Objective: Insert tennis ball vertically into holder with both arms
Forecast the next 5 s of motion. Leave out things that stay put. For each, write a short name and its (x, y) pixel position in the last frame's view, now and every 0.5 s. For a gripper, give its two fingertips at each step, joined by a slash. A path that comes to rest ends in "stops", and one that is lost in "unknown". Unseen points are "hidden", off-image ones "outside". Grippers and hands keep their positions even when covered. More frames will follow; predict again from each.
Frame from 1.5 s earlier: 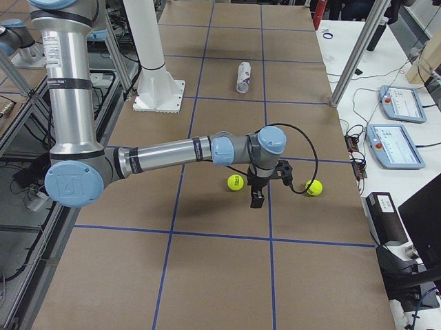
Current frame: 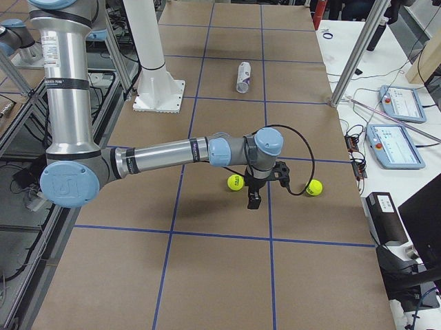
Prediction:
robot's left gripper: outside/(242, 3) outside/(243, 3) outside/(246, 1) outside outside outside outside (258, 6)/(250, 7) (258, 21)/(248, 21) (256, 42)/(244, 41) (256, 56)/(243, 57)
robot's right gripper: (247, 187)/(250, 207) (247, 187)/(250, 207) (247, 186)/(250, 207) (247, 186)/(250, 207) (247, 186)/(250, 207) (247, 185)/(250, 206) (247, 184)/(249, 205) (246, 183)/(249, 203) (248, 179)/(250, 200) stops

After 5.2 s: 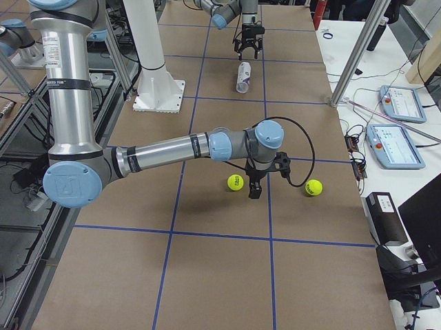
robot's left gripper: (255, 60)/(241, 61) (255, 67)/(240, 68) (255, 75)/(240, 76) (251, 79)/(236, 79) (250, 83)/(235, 82) (250, 85)/(236, 84) (251, 87)/(236, 87) (251, 88)/(237, 88) (251, 89)/(236, 88) (250, 90)/(237, 89) (256, 82)/(244, 83)

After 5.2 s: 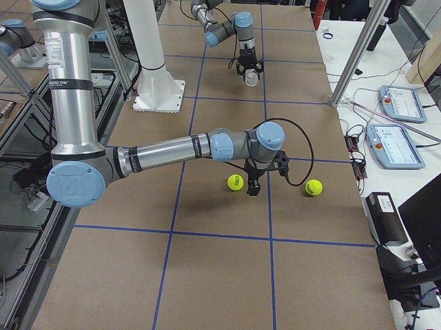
clear tennis ball can: (251, 72) (251, 75) (252, 78) (252, 82) (249, 82) (246, 83) stops
robot's left gripper: (260, 79)/(247, 82) (268, 71)/(254, 76) (267, 67)/(255, 73) (261, 68)/(249, 73) (257, 67)/(246, 72) (255, 69)/(244, 74) stops
robot's right gripper: (247, 171)/(249, 192) (249, 164)/(252, 185) (246, 155)/(251, 174) (242, 146)/(247, 165) (240, 145)/(245, 164) (238, 145)/(244, 164) (237, 146)/(241, 164) (234, 158)/(239, 175) (232, 168)/(236, 185) (232, 169)/(237, 186) (231, 173)/(236, 189)

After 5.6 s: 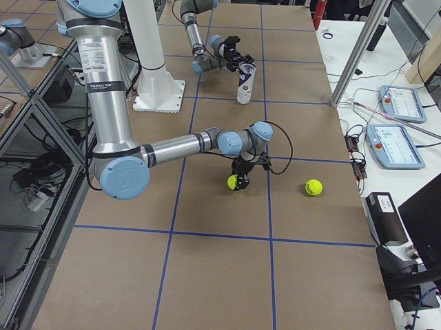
yellow tennis ball: (236, 182) (242, 155) (248, 128) (254, 101) (252, 84) (250, 68) (249, 61) (249, 64) (248, 66) (246, 72) (244, 89)
robot's right gripper: (232, 177)/(236, 191) (236, 173)/(239, 184) (248, 138)/(250, 149) (253, 100)/(253, 111) (252, 69)/(251, 81) (249, 58)/(247, 69) (248, 58)/(246, 68) (249, 61)/(247, 71) stops

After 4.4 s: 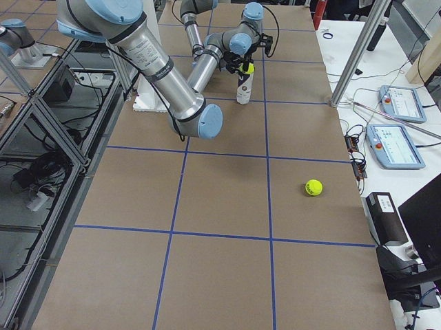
yellow tennis ball: (247, 68) (244, 85) (243, 96) hidden hidden hidden (243, 96) stops
yellow tennis ball: (314, 188) (314, 188) (314, 188) (314, 188) (314, 188) (314, 188) (314, 188) (314, 188) (314, 188) (315, 188) (303, 168)
robot's right gripper: (248, 58)/(246, 72) (250, 60)/(247, 74) (252, 65)/(249, 79) (267, 103)/(266, 117) (287, 147)/(288, 162) (301, 174)/(303, 190) (309, 178)/(310, 194) (309, 180)/(311, 196) (309, 182)/(312, 197) (310, 184)/(313, 197) (313, 168)/(315, 179)

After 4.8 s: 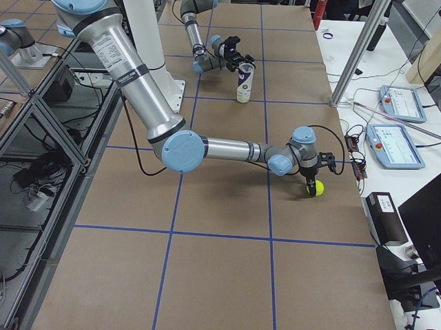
yellow tennis ball: (316, 188) (286, 141) (257, 93) (250, 77) (248, 68) (246, 60) (247, 59) (249, 61) (246, 78) (244, 87) (244, 87)
robot's right gripper: (312, 180)/(315, 191) (304, 146)/(305, 156) (259, 92)/(257, 102) (235, 60)/(232, 70) (235, 55)/(232, 65) (242, 54)/(239, 64) (248, 56)/(245, 66) (248, 57)/(245, 67) (248, 57)/(244, 68) stops

